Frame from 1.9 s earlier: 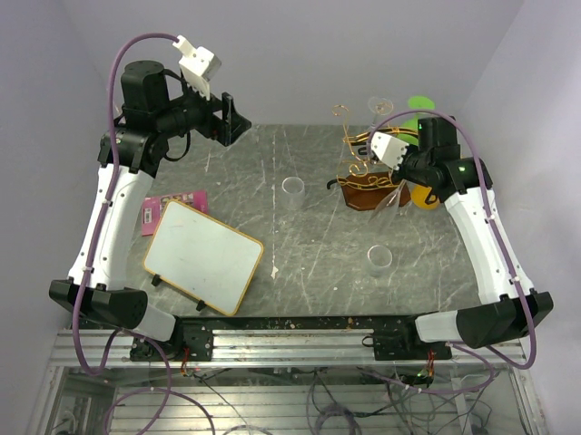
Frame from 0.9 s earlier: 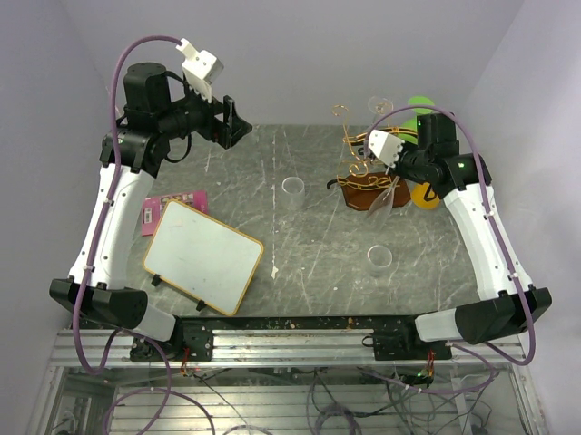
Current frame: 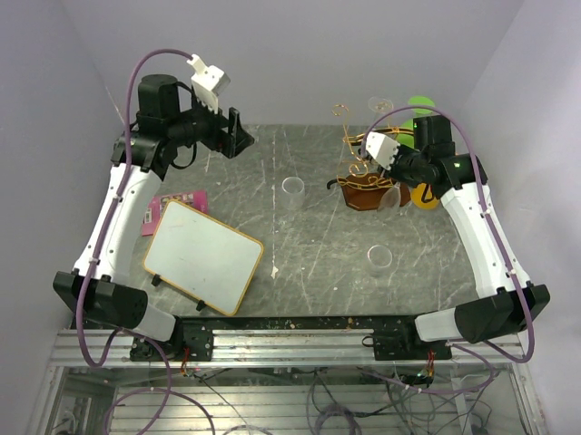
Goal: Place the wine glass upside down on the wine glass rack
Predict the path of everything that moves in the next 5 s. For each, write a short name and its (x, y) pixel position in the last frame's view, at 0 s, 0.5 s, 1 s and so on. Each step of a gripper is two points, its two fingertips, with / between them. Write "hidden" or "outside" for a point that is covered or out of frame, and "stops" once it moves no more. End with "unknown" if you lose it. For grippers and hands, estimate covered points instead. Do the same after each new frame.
slender clear wine glass: (292, 200) (292, 200) (292, 200) (292, 200) (291, 200) (281, 173) (279, 125) (283, 109) (285, 111) (290, 116) (300, 121)
robot's left gripper: (231, 123)/(254, 139) (247, 140)/(268, 155) (279, 164)/(294, 179) (286, 176)/(294, 184) (291, 184)/(291, 184) (282, 162)/(282, 163) (253, 103)/(254, 103) (259, 96)/(259, 96) (263, 99)/(263, 99) (263, 107)/(268, 110) (257, 118)/(273, 128)
robot's right gripper: (398, 174)/(402, 166) (387, 178)/(395, 159) (384, 167)/(396, 144) (388, 168)/(400, 145) (388, 167)/(401, 144) (378, 140)/(394, 121) (333, 125)/(347, 113) (309, 129)/(321, 122) (313, 123)/(318, 122) (321, 119)/(323, 119) (338, 113)/(340, 113)

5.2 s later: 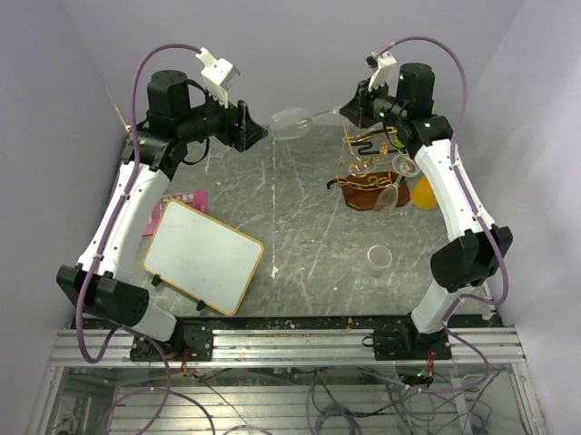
slender clear wine glass: (301, 121) (312, 128) (324, 136) (327, 134) (329, 131) (327, 127) (323, 128) (320, 131) (318, 135) stops
robot's left gripper: (249, 117)/(268, 133) (237, 118)/(261, 135) (236, 117)/(260, 135) (237, 117)/(260, 135) (237, 117)/(260, 135) (237, 117)/(260, 135) (237, 119)/(260, 137) (237, 121)/(260, 138) (237, 124)/(260, 141) stops
robot's right gripper: (341, 110)/(343, 110) (347, 104)/(348, 103) (351, 110)/(352, 109) (352, 108)/(353, 106) (353, 105)/(354, 103) (348, 106)/(349, 104) (345, 101)/(346, 100) (339, 106)/(340, 105) (337, 110)/(338, 108) (337, 113)/(338, 111) (336, 116)/(338, 113)

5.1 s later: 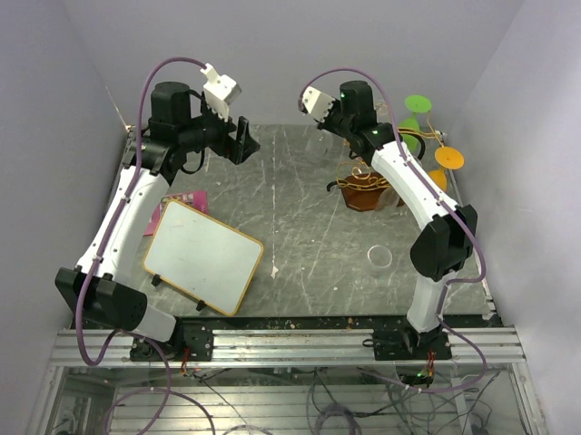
slender clear wine glass: (322, 137) (327, 137) (333, 136) stops
wide clear wine glass: (376, 266) (376, 266) (376, 266) (376, 266) (376, 266) (376, 266) (374, 266) (370, 267) (345, 264) (306, 222) (275, 136)
robot's left gripper: (237, 128)/(259, 146) (237, 131)/(259, 149) (237, 132)/(259, 149) (273, 151)/(292, 168) (344, 198)/(356, 221) (379, 226)/(387, 251) (379, 238)/(383, 253) (376, 250)/(376, 253) (353, 251)/(353, 254) (307, 201)/(307, 204) (253, 117)/(255, 119)
robot's right gripper: (336, 117)/(338, 113) (335, 119)/(338, 114) (334, 120)/(338, 114) (356, 112)/(371, 97) (403, 113)/(431, 99) (413, 116)/(442, 103) (414, 117)/(443, 104) (414, 120)/(442, 107) (410, 122)/(438, 108) (392, 119)/(416, 103) (351, 127)/(366, 114)

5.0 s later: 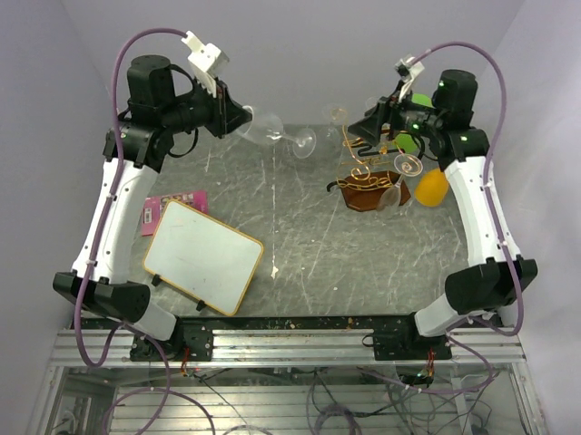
wide clear wine glass: (273, 130) (276, 108) (278, 110) (279, 111) (283, 113) (289, 115) (304, 126) (312, 163) (324, 179) (337, 183) (346, 185)
robot's left gripper: (253, 115)/(254, 117) (250, 95)/(252, 96) (252, 98)/(254, 99) (256, 99)/(258, 100) (260, 107)/(265, 109) (257, 113)/(270, 122) (231, 110)/(255, 123) (215, 109)/(241, 118) (216, 111)/(242, 121) stops
robot's right gripper: (348, 128)/(363, 114) (315, 132)/(326, 126) (310, 123)/(317, 120) (309, 121)/(312, 120) (317, 115)/(318, 115) (326, 111)/(327, 110) (344, 109)/(345, 108) (343, 133)/(343, 131) (341, 148)/(342, 146) (354, 153)/(355, 151) (363, 154)/(363, 152)

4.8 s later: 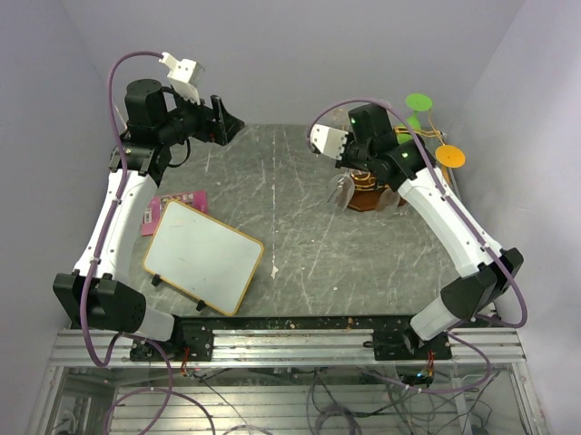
wide clear wine glass: (344, 184) (349, 188) (353, 192) (353, 195) (352, 197) (349, 198) (347, 200) (346, 201) (347, 198) (350, 194) (350, 193)
robot's left gripper: (218, 114)/(243, 123) (218, 116)/(244, 126) (219, 117)/(244, 126) (221, 119)/(246, 128) (222, 120)/(246, 129) (223, 123)/(247, 132) (224, 124)/(247, 133) stops
robot's right gripper: (359, 151)/(360, 149) (365, 154)/(365, 152) (370, 158)/(370, 156) (373, 161)/(373, 159) (368, 164)/(368, 162) (365, 166)/(365, 164) (362, 168)/(362, 167) (360, 171)/(361, 169) (359, 174)/(360, 169) stops

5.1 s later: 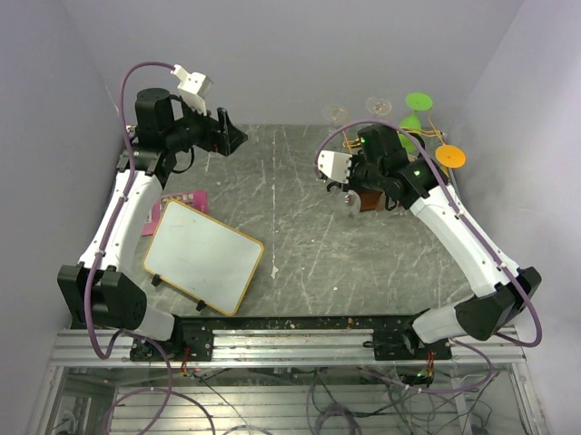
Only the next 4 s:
robot's left gripper: (223, 126)/(246, 136) (220, 126)/(244, 139) (215, 126)/(240, 140) (177, 126)/(211, 139) (158, 128)/(197, 141) (145, 144)/(185, 155) (138, 154)/(179, 163) (141, 159)/(181, 167) (142, 161)/(182, 169)
robot's right gripper: (358, 177)/(360, 169) (359, 178)/(361, 167) (365, 181)/(368, 169) (393, 149)/(417, 129) (409, 137)/(451, 123) (423, 157)/(468, 143) (428, 159)/(472, 148) (431, 167)/(476, 158) (427, 170)/(471, 161)

